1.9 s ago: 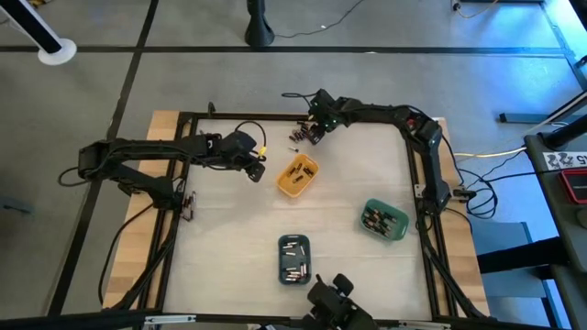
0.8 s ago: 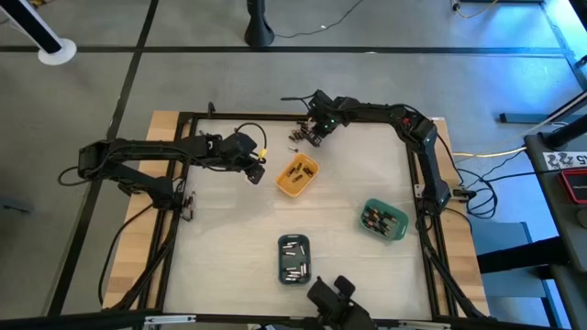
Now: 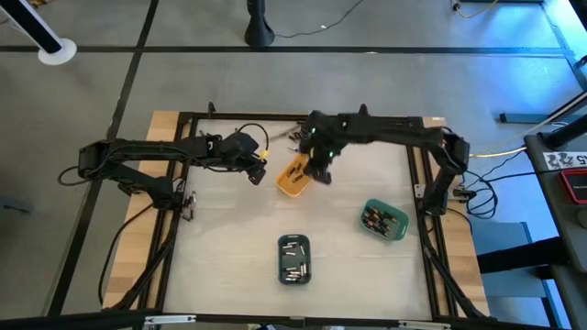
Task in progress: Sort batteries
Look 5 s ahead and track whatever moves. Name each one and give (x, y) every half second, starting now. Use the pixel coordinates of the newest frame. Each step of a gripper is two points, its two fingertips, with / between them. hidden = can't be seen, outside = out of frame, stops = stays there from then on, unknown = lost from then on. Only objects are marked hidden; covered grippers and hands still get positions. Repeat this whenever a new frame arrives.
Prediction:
black and copper battery: hidden (293, 175) (295, 179) hidden hidden (300, 185) stops
robot's left gripper: (259, 161)/(264, 166) (261, 160)/(265, 165) (246, 162)/(251, 166) (213, 167)/(220, 170) (220, 169)/(227, 172) (220, 168)/(227, 171) (221, 169)/(227, 173) (224, 170)/(230, 173) (221, 174)/(228, 177) (221, 174)/(228, 177) (230, 176)/(236, 180)
robot's right gripper: (305, 172)/(305, 171) (299, 175)/(299, 175) (300, 173)/(300, 172) (298, 171)/(298, 170) (298, 171)/(298, 170) (301, 172)/(302, 165) (311, 131)/(315, 127) (318, 132)/(322, 130) (316, 144)/(321, 141) (322, 149)/(323, 148) (326, 149)/(326, 149)

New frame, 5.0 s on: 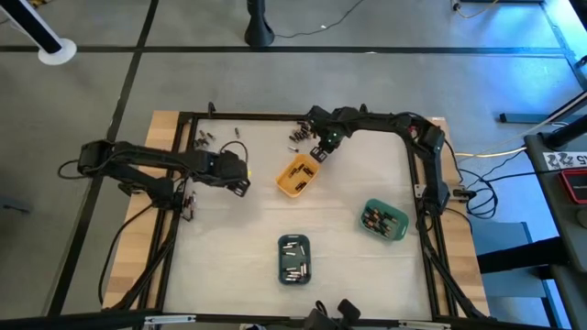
silver battery: (313, 137) (311, 132) (294, 178) (288, 179) (280, 178) (276, 176) (275, 175) (275, 175) (275, 175) (275, 175) (283, 212)
robot's left gripper: (230, 176)/(236, 180) (279, 173)/(282, 179) (290, 173)/(291, 180) (276, 171)/(276, 175) (277, 174)/(277, 182) (278, 174)/(277, 181) (278, 171)/(278, 178) (279, 171)/(278, 178) (279, 175)/(279, 176) (275, 172)/(275, 173) (283, 210)/(283, 212)
robot's right gripper: (326, 149)/(326, 149) (315, 149)/(315, 148) (297, 182)/(297, 181) (291, 181)/(291, 180) (284, 177)/(284, 176) (281, 178)/(280, 177) (279, 178)/(279, 177) (278, 178)/(278, 177) (277, 178)/(277, 177) (285, 178)/(285, 172) (317, 164)/(321, 155)

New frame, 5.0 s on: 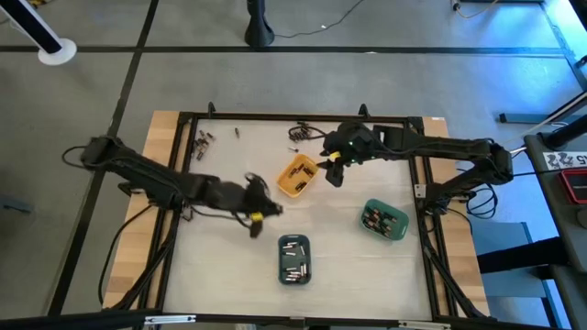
silver battery: (283, 212) hidden (295, 257) stops
robot's left gripper: (283, 210)/(283, 212) (299, 255)/(299, 257) (294, 252)/(296, 260) (261, 234)/(263, 243) (202, 199)/(208, 206) (198, 208)/(206, 211) (199, 209)/(207, 212) (197, 198)/(204, 202) (193, 190)/(196, 195) (190, 197)/(196, 201) (193, 202)/(194, 203)
robot's right gripper: (317, 164)/(321, 155) (324, 169)/(328, 160) (338, 177)/(343, 167) (337, 178)/(342, 167) (336, 188)/(340, 178) (336, 197)/(339, 187) (332, 201)/(335, 191) (326, 206)/(329, 196) (327, 208)/(330, 198) stops

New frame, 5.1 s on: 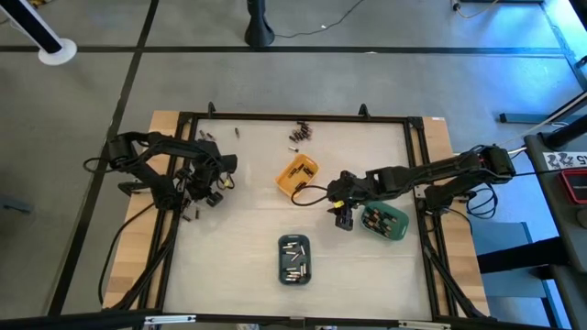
dark teal tray: (294, 259) (294, 259) (294, 259) (294, 259) (294, 259) (293, 258) (288, 252) (284, 247) stops
silver battery: (295, 257) (295, 257) (295, 257) (295, 257) (295, 257) (294, 256) (289, 250) (285, 246) stops
silver and black battery: hidden hidden (282, 213) (295, 245) (296, 250) hidden hidden (280, 241) stops
robot's left gripper: (194, 202)/(194, 202) (233, 187)/(233, 188) (282, 211)/(282, 211) (292, 245)/(292, 246) (290, 249)/(291, 252) (284, 238)/(288, 245) (260, 213)/(265, 219) (204, 211)/(213, 215) (193, 217)/(201, 220) (196, 215)/(204, 217) (198, 209)/(207, 212)

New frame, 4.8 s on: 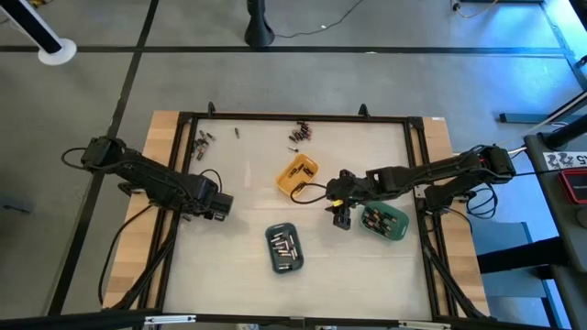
robot's left gripper: (197, 211)/(206, 214) (204, 206)/(212, 208) (211, 205)/(219, 207) (217, 207)/(217, 207) (267, 181)/(267, 182) (294, 167)/(294, 168) (296, 172)/(298, 174) (295, 166)/(301, 170) (272, 160)/(280, 166) stops
robot's right gripper: (326, 209)/(327, 199) (320, 190)/(322, 180) (322, 142)/(326, 135) (325, 139)/(330, 132) (325, 141)/(330, 135) (325, 142)/(330, 136) (323, 140)/(328, 134) (316, 129)/(320, 123) (311, 125)/(316, 120) (307, 132)/(312, 126) (309, 136)/(314, 130)

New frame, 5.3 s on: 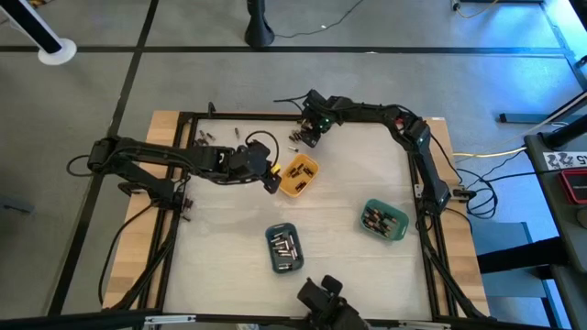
black and copper battery: hidden hidden hidden hidden hidden hidden hidden hidden (318, 148) (338, 162) (366, 192)
robot's right gripper: (310, 138)/(314, 131) (308, 136)/(312, 129) (303, 137)/(306, 130) (309, 139)/(312, 133) (316, 141)/(319, 136) (310, 140)/(314, 135) (311, 137)/(312, 136) (319, 144)/(320, 143) (320, 142)/(321, 141) (338, 162)/(339, 160) (385, 209)/(387, 207)

